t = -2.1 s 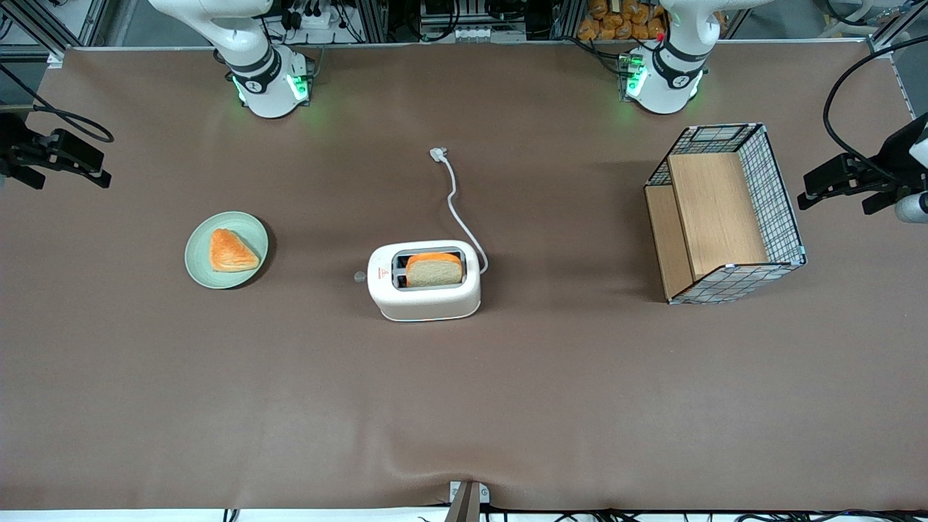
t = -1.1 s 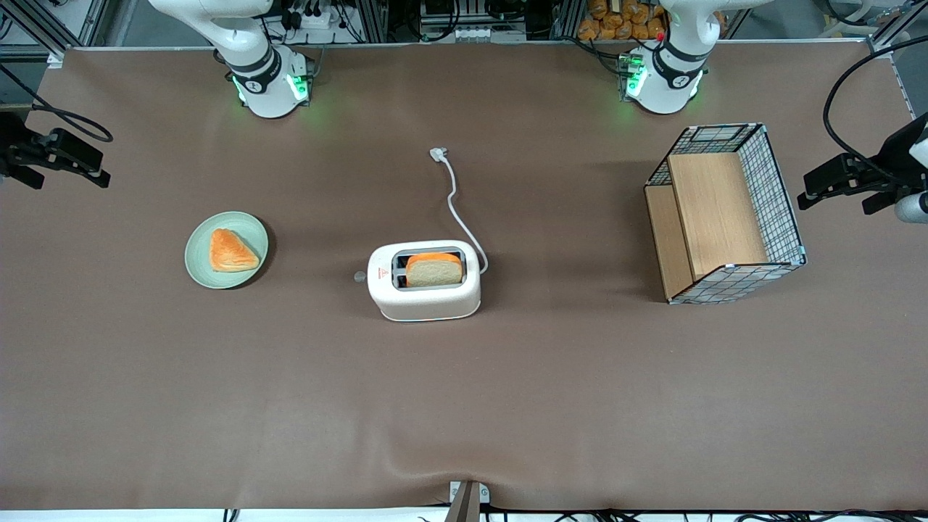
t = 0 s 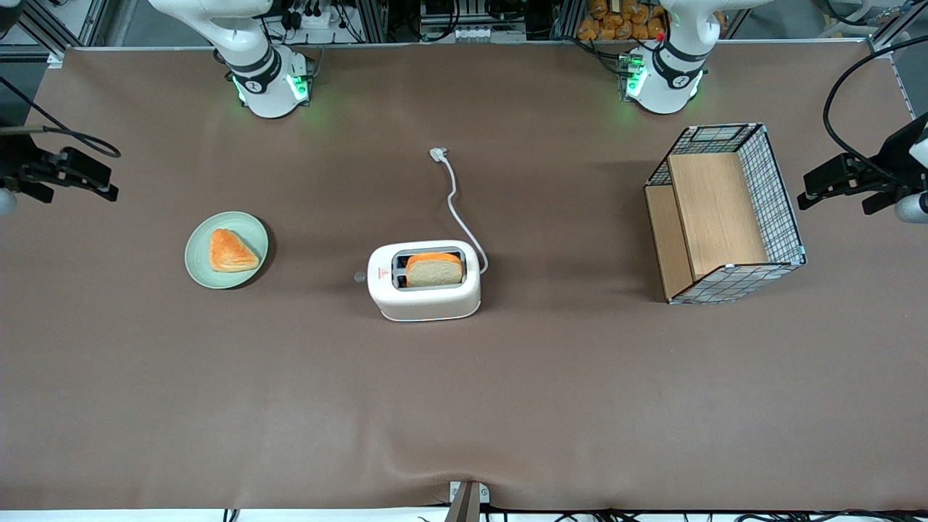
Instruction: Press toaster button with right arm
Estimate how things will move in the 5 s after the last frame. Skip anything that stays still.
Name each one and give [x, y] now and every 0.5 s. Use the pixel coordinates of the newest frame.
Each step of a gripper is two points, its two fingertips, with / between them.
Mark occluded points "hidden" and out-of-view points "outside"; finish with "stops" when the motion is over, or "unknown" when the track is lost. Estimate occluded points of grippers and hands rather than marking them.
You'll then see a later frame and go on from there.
gripper: [57, 199]/[115, 197] [73, 218]/[130, 215] [140, 227]/[173, 223] [236, 251]/[237, 251] [294, 272]/[295, 272] [325, 278]/[325, 278] [345, 281]/[345, 281] [355, 278]/[356, 278] [360, 276]/[360, 276] stops

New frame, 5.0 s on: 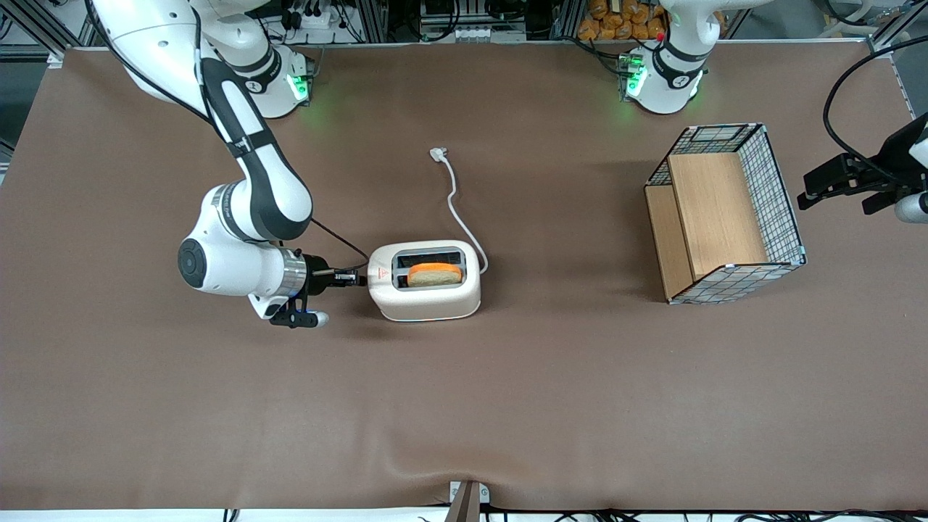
gripper: [363, 281]/[363, 281] [365, 284]/[365, 284] [366, 285]/[366, 285] [366, 286]/[366, 286] [366, 286]/[366, 286] [366, 286]/[366, 286] [366, 286]/[366, 286] [350, 285]/[352, 285] [302, 296]/[327, 296] [220, 315]/[258, 310] [115, 301]/[165, 293]

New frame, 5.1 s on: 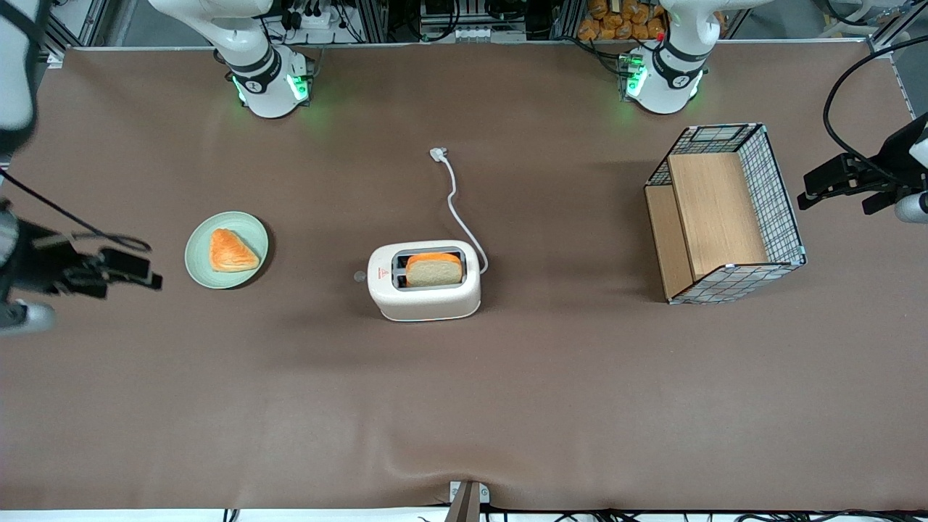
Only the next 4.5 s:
gripper: [107, 290]/[158, 282] [51, 200]/[112, 197] [70, 174]/[129, 172] [62, 177]/[122, 175] [38, 176]/[98, 178] stops

